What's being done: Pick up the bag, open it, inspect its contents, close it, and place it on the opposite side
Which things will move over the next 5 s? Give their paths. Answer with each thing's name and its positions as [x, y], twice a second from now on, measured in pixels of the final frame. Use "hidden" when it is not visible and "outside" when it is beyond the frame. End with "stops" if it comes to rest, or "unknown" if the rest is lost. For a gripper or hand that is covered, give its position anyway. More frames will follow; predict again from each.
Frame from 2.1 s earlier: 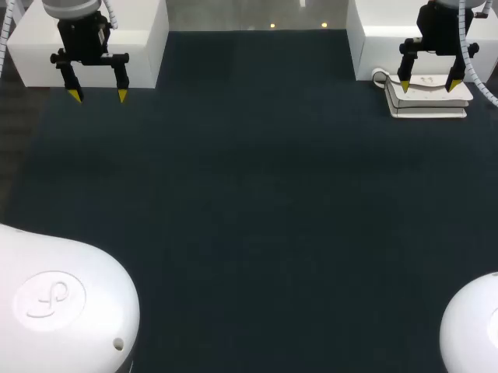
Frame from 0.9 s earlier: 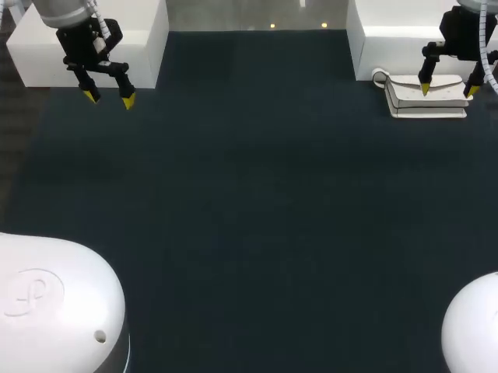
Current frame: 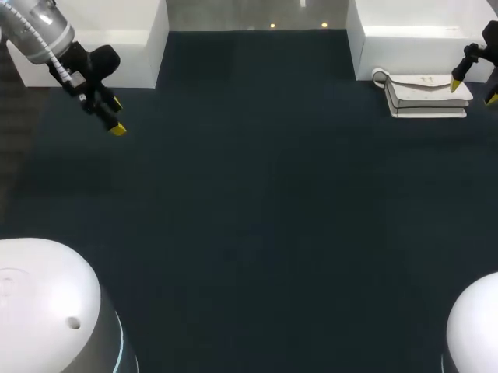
white handbag: [426, 96] [426, 96] [426, 96] [426, 96] [426, 96] [426, 96] [426, 96] [425, 96] [413, 101] [397, 109] [394, 110]
robot's left gripper: [118, 117] [120, 119] [137, 119] [146, 120] stops
robot's right gripper: [473, 94] [481, 95] [478, 96] [480, 95] [481, 91] [478, 88] [469, 91] [465, 92] [454, 96] [434, 102] [434, 101]

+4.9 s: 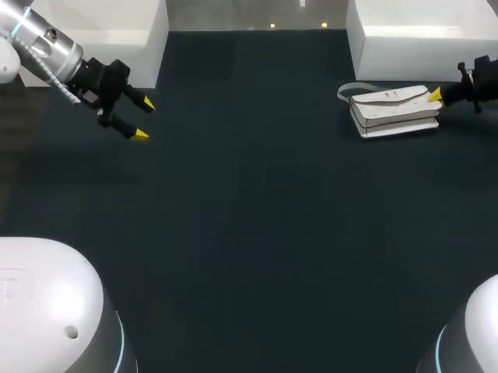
white handbag: [394, 110] [389, 113] [376, 118] [358, 129] [337, 142] [317, 145] [296, 140] [282, 140] [269, 140] [259, 142] [255, 144]
robot's right gripper: [434, 101] [432, 101] [419, 104] [398, 117] [378, 133] [357, 140] [334, 138] [320, 139] [306, 137] [295, 142] [295, 145]

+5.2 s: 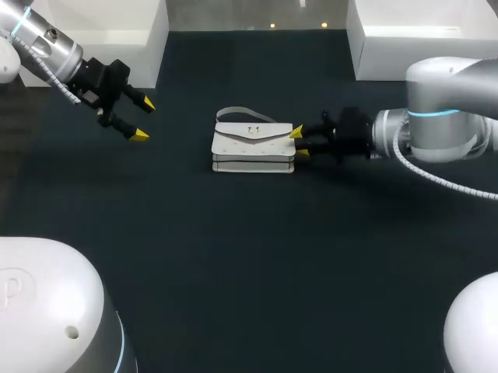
white handbag: [253, 145] [253, 145] [252, 145] [246, 144] [238, 143] [239, 142] [245, 141] stops
robot's left gripper: [146, 120] [146, 120] [146, 120] [146, 120] [146, 120] [146, 120] [146, 120] [146, 120] [148, 119] [155, 109] [159, 108]
robot's right gripper: [298, 143] [299, 143] [291, 147] [286, 147] [276, 146] [280, 142] [283, 142] [293, 134] [294, 127] [288, 119] [286, 125]

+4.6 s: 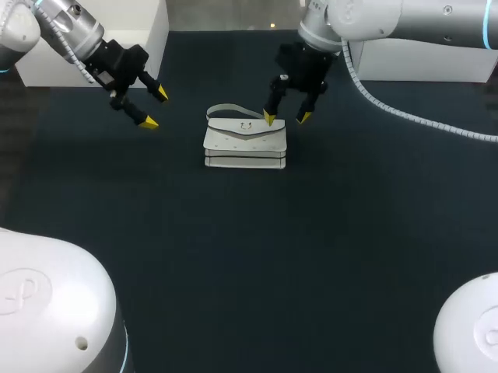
robot's left gripper: [157, 109] [160, 107] [165, 104] [173, 101] [177, 103] [181, 100] [189, 104] [201, 99] [210, 102] stops
robot's right gripper: [287, 118] [286, 126] [289, 129] [290, 135] [286, 142] [286, 148] [272, 148] [271, 149] [271, 150] [270, 145] [271, 146]

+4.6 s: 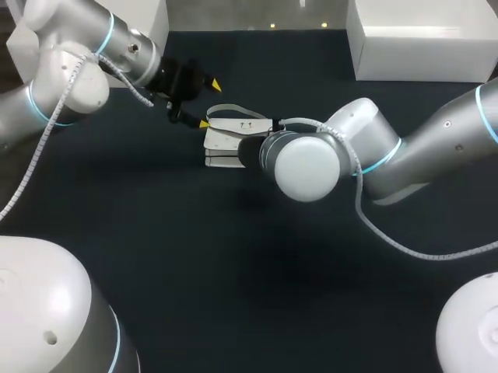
robot's left gripper: [210, 105] [211, 106] [211, 103] [216, 105] [221, 111] [225, 118] [225, 124] [226, 127] [230, 126] [233, 125] [232, 119]

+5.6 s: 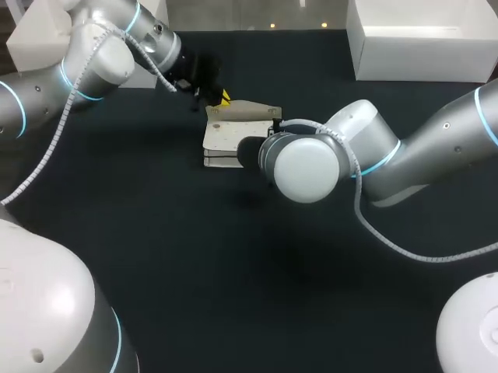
white handbag: [244, 136] [245, 138] [245, 138] [245, 137] [245, 135] [245, 132] [242, 122] [240, 110] [237, 103] stops
robot's left gripper: [225, 100] [227, 105] [230, 109] [234, 108] [235, 110] [235, 107] [234, 92] [229, 75] [223, 66] stops
robot's right gripper: [269, 147] [270, 147] [270, 147] [270, 147] [270, 147] [270, 147] [264, 134] [263, 120] [265, 108] [263, 98] [261, 88]

